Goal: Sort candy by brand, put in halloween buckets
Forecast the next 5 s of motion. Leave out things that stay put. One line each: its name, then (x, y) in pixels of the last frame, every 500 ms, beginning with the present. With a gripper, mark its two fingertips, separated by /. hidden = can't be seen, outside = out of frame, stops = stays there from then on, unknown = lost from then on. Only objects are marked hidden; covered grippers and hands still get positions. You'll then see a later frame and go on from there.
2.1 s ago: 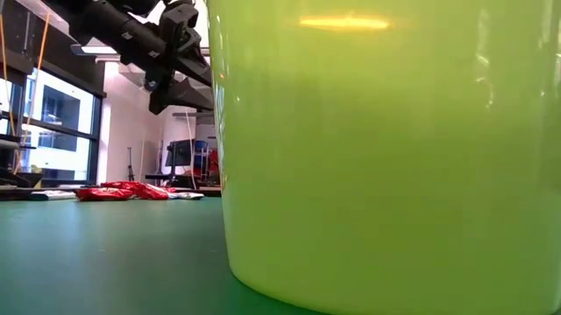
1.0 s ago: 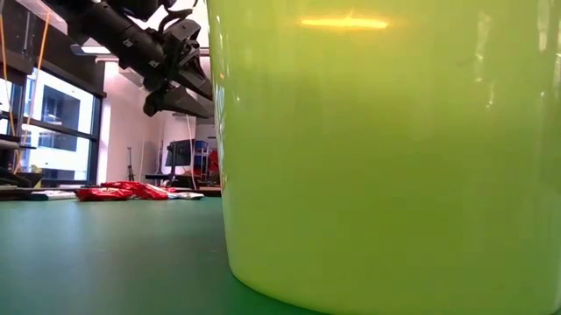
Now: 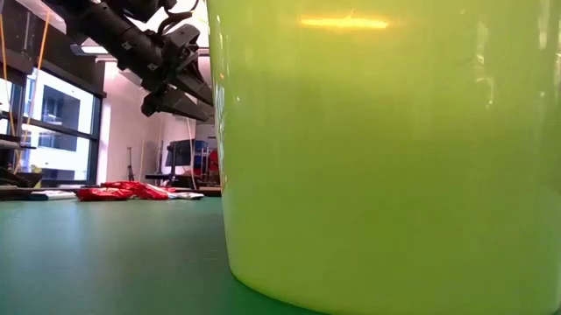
robot's left gripper: (207, 118)/(217, 105) (206, 119)/(215, 108) (205, 120)/(215, 109) (216, 92)/(226, 81) (209, 110)/(220, 98) (209, 110)/(221, 98) (209, 110)/(220, 98) (208, 111)/(219, 100) (209, 124)/(221, 113) (220, 121)/(232, 108) (221, 120)/(232, 107)
robot's right gripper: (413, 203)/(414, 203) (366, 127)/(367, 128) (316, 51)/(316, 59) (318, 38)/(319, 72) (374, 161)/(392, 166) (389, 193)/(411, 200) (386, 212)/(399, 216) (386, 160)/(387, 161) (343, 82)/(343, 82) (322, 44)/(322, 47) (342, 72)/(344, 91)

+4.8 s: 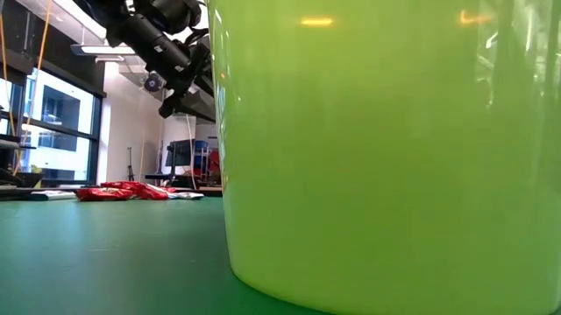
robot's right gripper: (323, 56)/(324, 79) (386, 118)/(398, 125) (402, 165)/(418, 167) (388, 190)/(401, 189) (394, 195)/(405, 193) (394, 202)/(406, 199) (406, 202)/(408, 201) (361, 130)/(361, 131) (341, 23)/(341, 23) (306, 42)/(305, 65) (372, 113)/(379, 122)

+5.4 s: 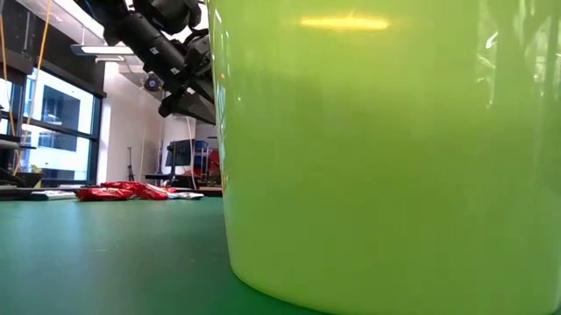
robot's right gripper: (416, 152)/(440, 154) (415, 172)/(436, 174) (433, 193)/(454, 192) (443, 202)/(450, 201) (425, 174)/(425, 174) (351, 99)/(351, 99) (331, 27)/(331, 28) (328, 56)/(336, 79) (430, 142)/(451, 142) (431, 168)/(446, 168) (442, 177)/(455, 176)

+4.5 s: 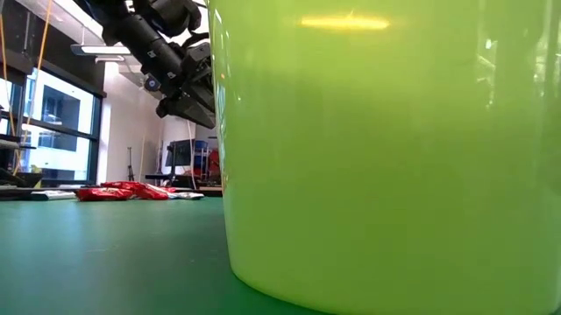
robot's left gripper: (214, 126)/(223, 116) (210, 129)/(219, 118) (211, 128)/(219, 117) (211, 128)/(219, 117) (211, 128)/(220, 117) (210, 129)/(220, 118) (209, 129)/(221, 119) (210, 129)/(221, 119) (209, 129)/(221, 119) (184, 121)/(194, 113) (117, 174)/(131, 175)
robot's right gripper: (431, 168)/(446, 168) (442, 177)/(455, 176) (468, 200)/(481, 200) (472, 209)/(484, 210) (474, 197)/(475, 197) (425, 135)/(425, 135) (333, 18)/(333, 18) (306, 17)/(306, 17) (313, 32)/(316, 47) (362, 75)/(369, 89) (370, 120)/(380, 134)

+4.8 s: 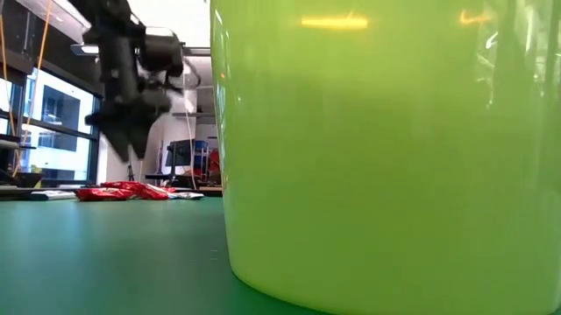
robot's left gripper: (129, 160)/(142, 157) (112, 187)/(124, 191) (122, 194)/(124, 194) (243, 77)/(244, 76) (294, 110)/(300, 101) (278, 74)/(287, 52) (249, 29)/(255, 7) outside outside (193, 15)/outside (189, 40)/(200, 24)
robot's right gripper: (381, 109)/(388, 121) (361, 120)/(372, 135) (358, 118)/(369, 133) (364, 58)/(373, 76) (377, 74)/(391, 88) (454, 155)/(474, 159) (446, 202)/(464, 204) (454, 220)/(464, 219) (369, 110)/(369, 111) (322, 111)/(323, 113) (311, 101)/(321, 114)

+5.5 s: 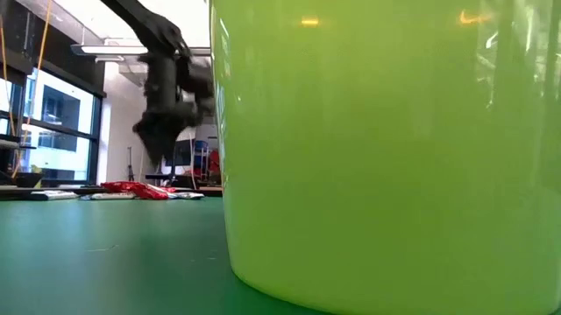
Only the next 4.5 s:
red candy packet: (149, 192) (149, 192) (148, 192) (147, 186) (145, 177) hidden hidden hidden hidden hidden
red candy packet: (122, 187) (121, 187) (120, 187) (113, 189) (103, 191) stops
white and blue candy bar: (108, 196) (108, 196) (108, 196) (98, 197) (85, 198) stops
robot's left gripper: (158, 163)/(168, 160) (144, 186)/(143, 191) (166, 178)/(157, 182) (155, 194)/(146, 198) (153, 166)/(153, 166) (275, 45)/(275, 45) (304, 95)/(312, 78) (278, 52)/(285, 30) (280, 52)/(289, 31) outside
robot's right gripper: (310, 95)/(322, 108) (307, 90)/(320, 105) (306, 91)/(320, 105) (307, 92)/(321, 105) (341, 88)/(353, 98) (375, 70)/(389, 78) (382, 79)/(397, 86) (437, 176)/(455, 177) (440, 201)/(454, 202) (441, 214)/(447, 213)

